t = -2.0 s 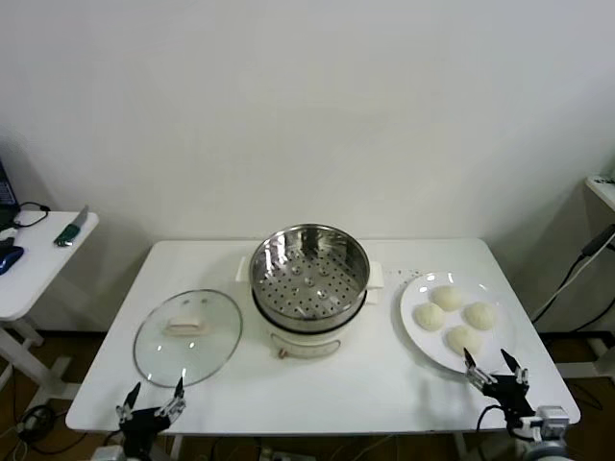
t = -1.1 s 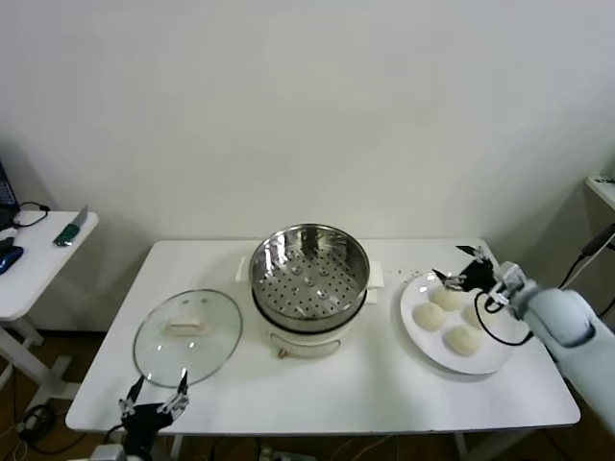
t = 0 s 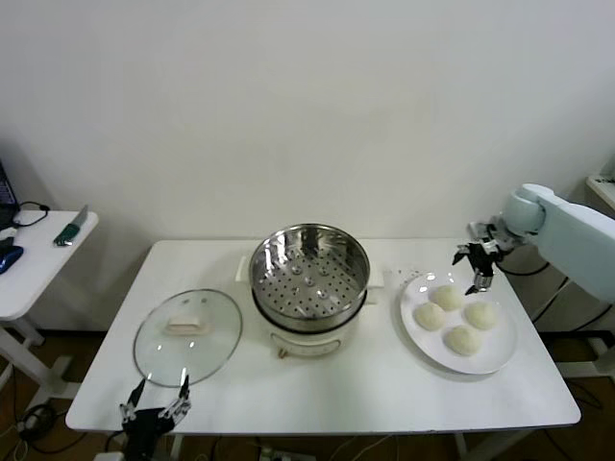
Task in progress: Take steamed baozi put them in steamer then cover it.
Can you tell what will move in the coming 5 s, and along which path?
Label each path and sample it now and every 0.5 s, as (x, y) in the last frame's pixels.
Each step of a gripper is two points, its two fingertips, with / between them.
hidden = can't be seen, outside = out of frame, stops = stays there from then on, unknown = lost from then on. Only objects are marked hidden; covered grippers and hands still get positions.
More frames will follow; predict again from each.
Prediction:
white baozi: (446, 298) (446, 298) (446, 298) (444, 297) (444, 281) (414, 218) (346, 235) (318, 249) (312, 255) stops
robot's right gripper: (457, 270)/(470, 300) (453, 279)/(464, 307) (451, 284)/(459, 310) (449, 284)/(456, 308) (442, 254)/(452, 278) (390, 201)/(409, 225) (323, 230)/(351, 245) (306, 245)/(333, 254) (303, 250)/(329, 259) (300, 247)/(330, 259) (336, 221)/(363, 244)

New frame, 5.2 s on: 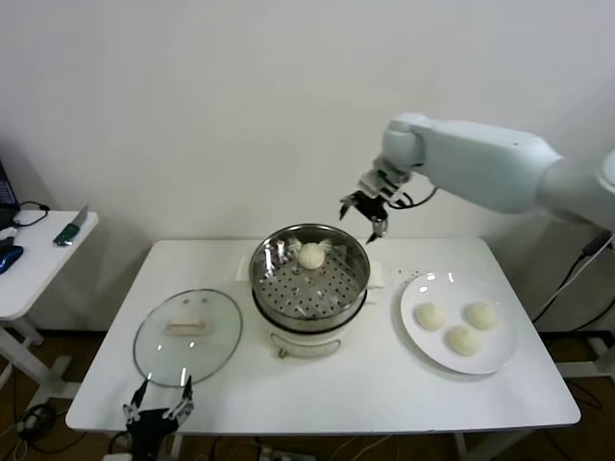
white baozi: (429, 316) (429, 316) (429, 316) (429, 316) (429, 315) (416, 276) (391, 239) (332, 252) (285, 265) (282, 275) (282, 278)
robot's right gripper: (371, 224)/(393, 251) (433, 261)/(444, 293) (443, 290)/(452, 321) (435, 302)/(441, 333) (434, 306)/(438, 329) (427, 268)/(433, 292) (373, 218)/(379, 244) (305, 237)/(312, 263) (288, 259)/(296, 284) (285, 263)/(293, 288) (288, 252)/(298, 283)

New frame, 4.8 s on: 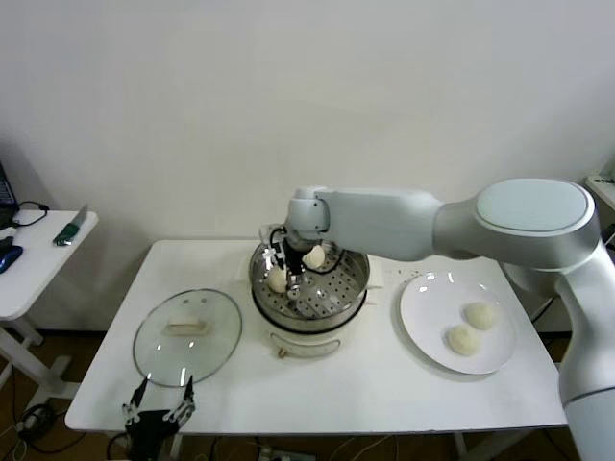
white baozi: (463, 340) (463, 340) (463, 340) (463, 340) (463, 340) (463, 340) (461, 335) (455, 320) (421, 270) (352, 263) (317, 292)
robot's right gripper: (283, 258)/(293, 289) (317, 236)/(329, 268) (419, 252)/(434, 285) (465, 294)/(481, 328) (466, 316)/(479, 350) (467, 324)/(478, 358) (463, 326)/(472, 355) (454, 305)/(466, 333) (400, 239)/(423, 266) (329, 264)/(363, 279) (304, 291)/(337, 298)

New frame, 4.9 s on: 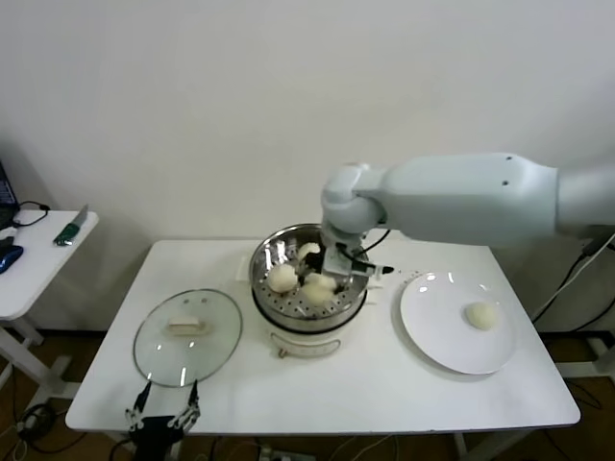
white baozi: (318, 290) (311, 298) (304, 303) stops
white baozi: (480, 315) (480, 315) (480, 315) (480, 315) (480, 315) (480, 315) (480, 315) (480, 315) (479, 315) (479, 313) (475, 296)
robot's right gripper: (305, 288)/(338, 295) (298, 299)/(330, 306) (290, 300)/(326, 307) (312, 266)/(348, 279) (412, 239)/(441, 268) (475, 269)/(495, 300) (481, 288)/(497, 319) (479, 298)/(492, 328) (484, 301)/(496, 330) (483, 301)/(493, 327) (479, 285)/(489, 311)

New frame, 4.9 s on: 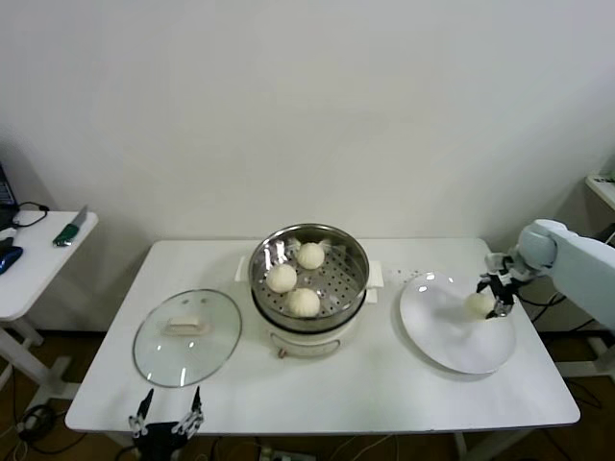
white baozi: (480, 305) (455, 260) (387, 232) (346, 248) (337, 270) (338, 273) (336, 279) stops
robot's left gripper: (156, 385)/(200, 382) (158, 381)/(203, 378) (154, 380)/(199, 377) (151, 380)/(196, 377) (152, 381)/(197, 378) (152, 381)/(197, 378) (152, 380)/(197, 377) (153, 380)/(198, 377) (150, 374)/(195, 371) (140, 365)/(186, 362) (126, 361)/(174, 361)
robot's right gripper: (482, 291)/(492, 317) (449, 242)/(460, 269) (382, 221)/(393, 250) (347, 238)/(358, 266) (341, 259)/(350, 286) (341, 262)/(351, 288) (338, 259)/(349, 289) (340, 232)/(347, 265) (348, 181)/(337, 214) (402, 178)/(376, 203) (452, 224)/(418, 238)

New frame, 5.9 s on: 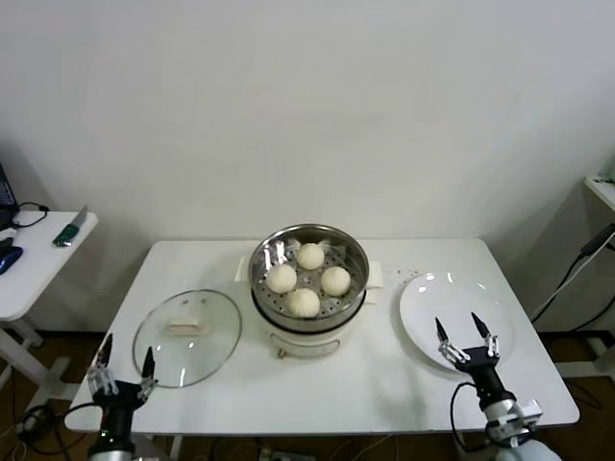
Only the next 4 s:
glass lid with cream handle: (187, 338) (187, 338) (187, 338) (187, 337) (187, 336) (187, 335) (182, 322) (175, 307) (169, 292)
robot's left gripper: (111, 331)/(152, 342) (139, 332)/(163, 349) (159, 323)/(174, 341) (171, 305)/(184, 325) (170, 299)/(181, 318) (175, 297)/(185, 316) (176, 303)/(180, 311) (174, 295)/(175, 297) (156, 267)/(157, 269)
robot's right gripper: (469, 316)/(433, 321) (467, 331)/(431, 335) (471, 339)/(435, 342) (477, 343)/(440, 345) (478, 342)/(441, 344) (479, 341)/(442, 343) (477, 339)/(440, 341) (481, 332)/(442, 334) (482, 330)/(444, 333)

